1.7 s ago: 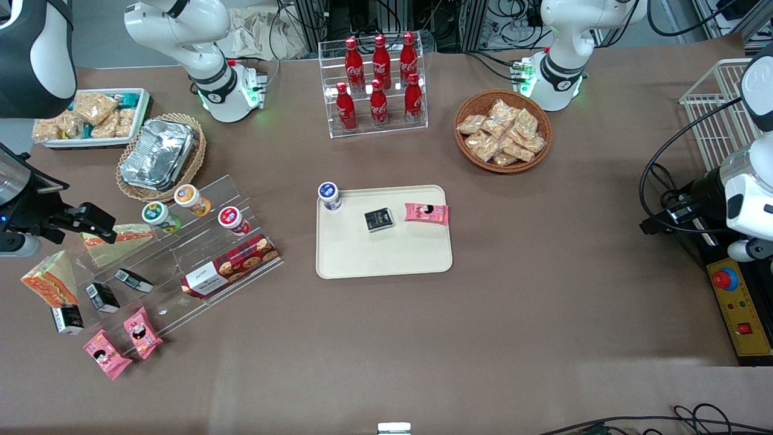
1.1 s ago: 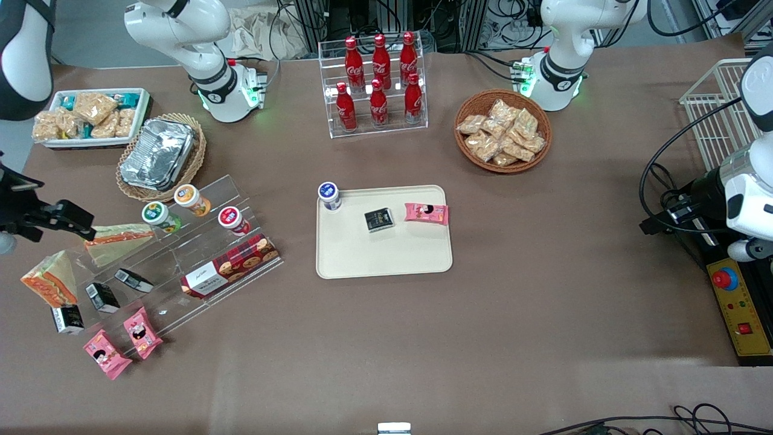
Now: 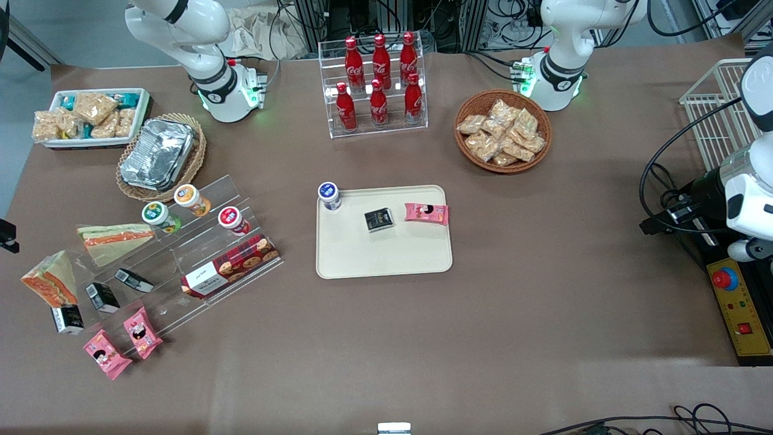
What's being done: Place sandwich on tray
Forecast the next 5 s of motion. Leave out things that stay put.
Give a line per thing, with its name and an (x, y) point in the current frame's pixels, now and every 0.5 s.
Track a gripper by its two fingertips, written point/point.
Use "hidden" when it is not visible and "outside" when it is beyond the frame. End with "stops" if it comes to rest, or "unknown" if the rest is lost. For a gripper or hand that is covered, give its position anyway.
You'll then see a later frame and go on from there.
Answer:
wrapped triangular sandwich: (52, 280) (52, 280) (52, 280) (51, 281) (50, 281) (48, 282) (39, 274) (32, 256) (65, 247) (150, 253) (239, 272)
gripper: outside/(15, 249) outside/(18, 266) outside/(46, 268) (11, 286)/(56, 271) (19, 290)/(61, 276) (35, 289)/(54, 282) (32, 283)/(48, 276) (16, 258)/(25, 253) (56, 251)/(65, 246) (140, 256)/(149, 251) (231, 277)/(239, 272)

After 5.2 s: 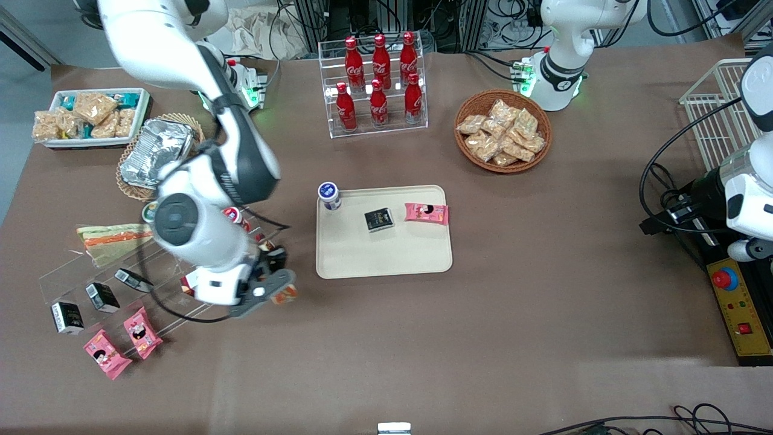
wrapped triangular sandwich: (277, 283) (342, 271) (365, 263) (372, 256) (378, 252) stops
gripper: (269, 282)/(277, 277) (336, 273)/(342, 267) (355, 270)/(359, 263) (377, 259)/(379, 252) (384, 255)/(385, 248) (381, 262)/(385, 243) (366, 265)/(375, 233) (283, 260)/(308, 223) (180, 224)/(226, 205) (106, 213)/(153, 213) (60, 222)/(107, 227)

